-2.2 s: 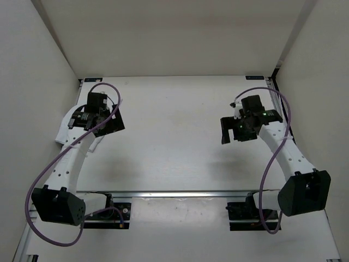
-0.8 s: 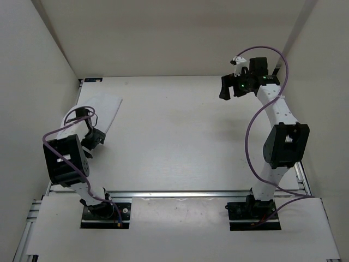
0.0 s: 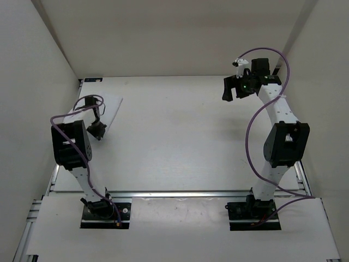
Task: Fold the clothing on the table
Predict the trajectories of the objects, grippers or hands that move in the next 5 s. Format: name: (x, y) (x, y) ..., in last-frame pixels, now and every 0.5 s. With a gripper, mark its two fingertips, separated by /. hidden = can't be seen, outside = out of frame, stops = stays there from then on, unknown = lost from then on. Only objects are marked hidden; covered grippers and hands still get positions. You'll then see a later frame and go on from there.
white cloth garment: (92, 118) (154, 121) (207, 129) (207, 129) (207, 129) (208, 129) (208, 129) (206, 129) (218, 108) (212, 98) (195, 91)
robot's left gripper: (101, 138)/(101, 138) (173, 117)/(184, 115) (160, 131)/(175, 127) (185, 145)/(195, 136) (193, 151)/(205, 142) (187, 152)/(195, 145) (193, 152)/(201, 145) (195, 154)/(195, 154) (169, 84)/(169, 84) (182, 124)/(187, 119) (173, 118)/(180, 109)
robot's right gripper: (223, 98)/(238, 94) (227, 106)/(242, 104) (231, 110)/(245, 109) (234, 131)/(247, 135) (235, 129)/(249, 133) (234, 128)/(245, 133) (239, 125)/(244, 128) (234, 130)/(234, 130) (236, 85)/(236, 85) (226, 79)/(226, 79) (193, 61)/(193, 61)

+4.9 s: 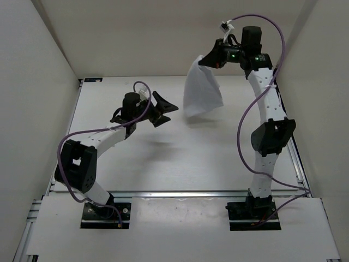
white cloth garment: (202, 91) (164, 94) (177, 87) (160, 93) (165, 92) (170, 91) (169, 100) (166, 114) (177, 111) (181, 102) (177, 132)
robot's left gripper: (170, 118)/(177, 108) (166, 125)/(172, 117) (153, 132)/(160, 124) (156, 129)/(160, 119) (156, 120)/(157, 109) (168, 111)/(167, 101) (166, 103)/(166, 103) (139, 102)/(139, 102) (157, 98)/(157, 98) (165, 76)/(165, 75) (150, 141)/(151, 128)
robot's right gripper: (199, 63)/(199, 63) (172, 63)/(172, 63) (174, 54)/(174, 54) (165, 56)/(165, 56) (162, 56)/(162, 56) (169, 53)/(169, 53) (179, 51)/(179, 51) (207, 107)/(207, 107) (207, 100)/(207, 100) (210, 80)/(210, 80) (222, 131)/(234, 131)

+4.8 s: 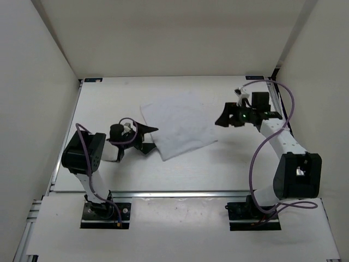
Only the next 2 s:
white cloth garment: (179, 125) (175, 140) (175, 140) (176, 138) (177, 136)
robot's left gripper: (157, 143)/(157, 128) (153, 144)/(156, 130) (150, 162)/(159, 150) (147, 171)/(158, 160) (156, 154)/(156, 154)
robot's right gripper: (215, 122)/(226, 122) (215, 135)/(227, 132) (216, 142)/(226, 139) (218, 132)/(228, 131) (220, 131)/(230, 131)

